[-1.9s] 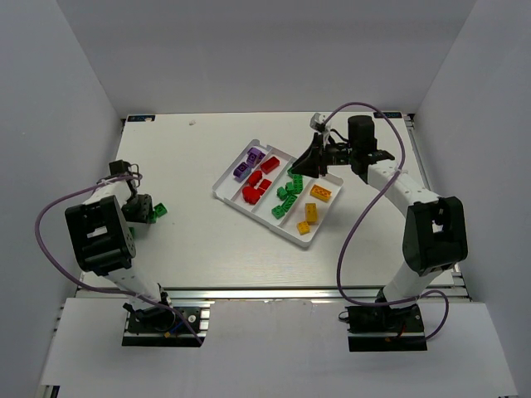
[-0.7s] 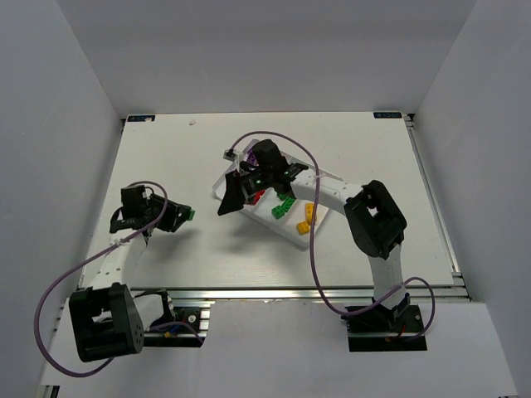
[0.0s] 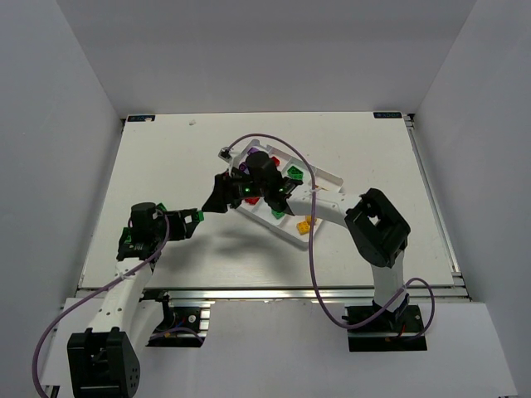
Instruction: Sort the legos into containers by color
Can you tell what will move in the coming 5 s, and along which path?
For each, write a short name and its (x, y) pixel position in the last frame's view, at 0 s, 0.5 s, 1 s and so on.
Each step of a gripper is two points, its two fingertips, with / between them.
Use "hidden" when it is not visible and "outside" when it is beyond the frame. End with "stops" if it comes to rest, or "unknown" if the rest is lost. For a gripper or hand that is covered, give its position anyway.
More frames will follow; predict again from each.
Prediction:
small green lego brick: (198, 216) (200, 215) (199, 215) hidden (202, 209) (244, 198) (273, 197) (270, 200) stops
robot's left gripper: (198, 219)/(196, 210) (199, 216)/(197, 207) (199, 218)/(197, 208) (202, 217)/(199, 207) (202, 223)/(198, 203) (178, 216)/(187, 194) (149, 220)/(167, 201) (147, 209)/(166, 196) (157, 210)/(170, 201) (155, 210)/(169, 201) (148, 208)/(166, 197)
robot's right gripper: (202, 208)/(211, 202) (196, 208)/(206, 203) (195, 208)/(204, 204) (197, 218)/(205, 213) (200, 212)/(203, 209) (257, 184)/(261, 179) (281, 207)/(289, 197) (279, 201)/(288, 185) stops

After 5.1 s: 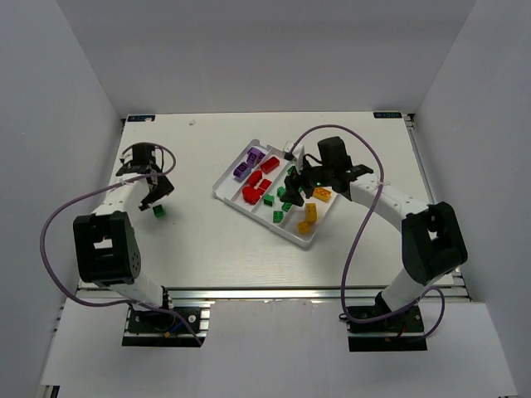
small green lego brick: (158, 211) (161, 211) (163, 211) (233, 201) (255, 204) (263, 211) stops
robot's left gripper: (148, 206)/(165, 195) (154, 219)/(166, 212) (160, 212)/(169, 208) (237, 202)/(244, 200) (264, 213)/(276, 211) (250, 193)/(253, 192) (145, 238)/(160, 214) (128, 257)/(140, 235) (121, 252)/(132, 230) (121, 241)/(130, 224) (130, 242)/(138, 229)
robot's right gripper: (281, 199)/(288, 183) (280, 199)/(288, 184) (281, 201)/(288, 185) (293, 188)/(294, 186) (301, 180)/(302, 179) (296, 195)/(305, 178) (295, 190)/(295, 186) (296, 191)/(299, 180) (293, 184)/(297, 174) stops

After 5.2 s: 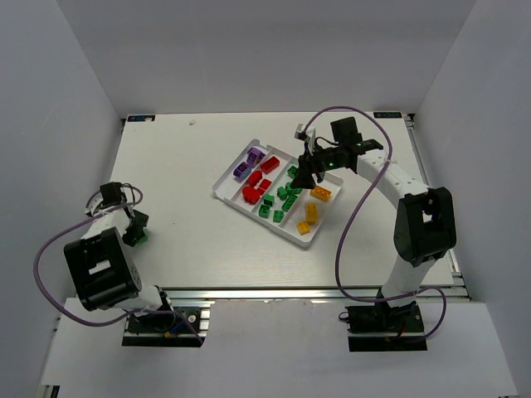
square green lego brick: (141, 237) (209, 235) (312, 282) (341, 294) (341, 294) (341, 294) (341, 294) (341, 294) (341, 294) hidden hidden
robot's left gripper: (136, 241)/(143, 227) (205, 212)/(214, 201) (269, 196)/(275, 192) (244, 183)/(261, 173) (221, 202)/(239, 192) (224, 213)/(241, 203) (267, 236)/(281, 236) (306, 251)/(324, 248) (322, 277)/(343, 275) (333, 301)/(354, 298) (336, 298)/(356, 295)
robot's right gripper: (290, 186)/(294, 176) (292, 190)/(296, 180) (308, 188)/(315, 177) (323, 233)/(321, 212) (359, 280)/(345, 259) (349, 290)/(332, 271) (330, 212)/(336, 186) (345, 188)/(362, 174) (355, 184)/(378, 175) (362, 184)/(387, 178) (362, 186)/(388, 179)

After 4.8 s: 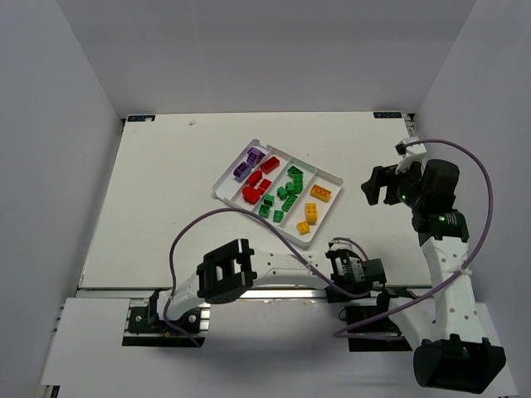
robot's left gripper: (340, 298)/(361, 295) (331, 296)/(351, 294) (328, 293)/(348, 292) (328, 291)/(347, 293) (330, 292)/(345, 295) (341, 285)/(346, 286) (338, 267)/(344, 267) (336, 287)/(355, 288) (338, 293)/(357, 293) (334, 295)/(356, 294) (317, 297)/(337, 297)

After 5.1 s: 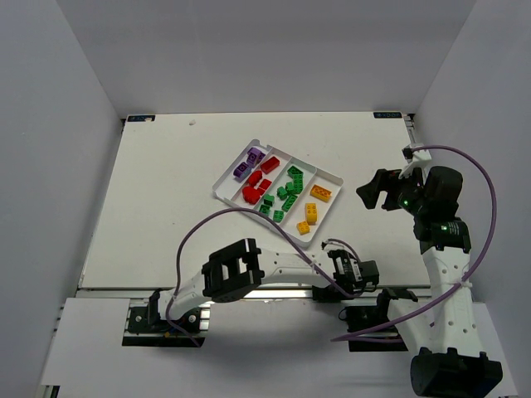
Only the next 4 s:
robot's left gripper: (319, 297)/(339, 297) (305, 296)/(321, 297) (302, 295)/(318, 296) (310, 282)/(327, 282) (293, 254)/(309, 252) (267, 210)/(281, 207) (269, 203)/(289, 200) (258, 207)/(285, 200) (255, 208)/(281, 203)
robot's right gripper: (358, 188)/(382, 185) (358, 190)/(382, 187) (358, 190)/(382, 187) (357, 190)/(381, 187) (355, 190)/(378, 187) (354, 192)/(377, 189) (354, 196)/(376, 192) (353, 205)/(376, 193) (353, 214)/(375, 200)

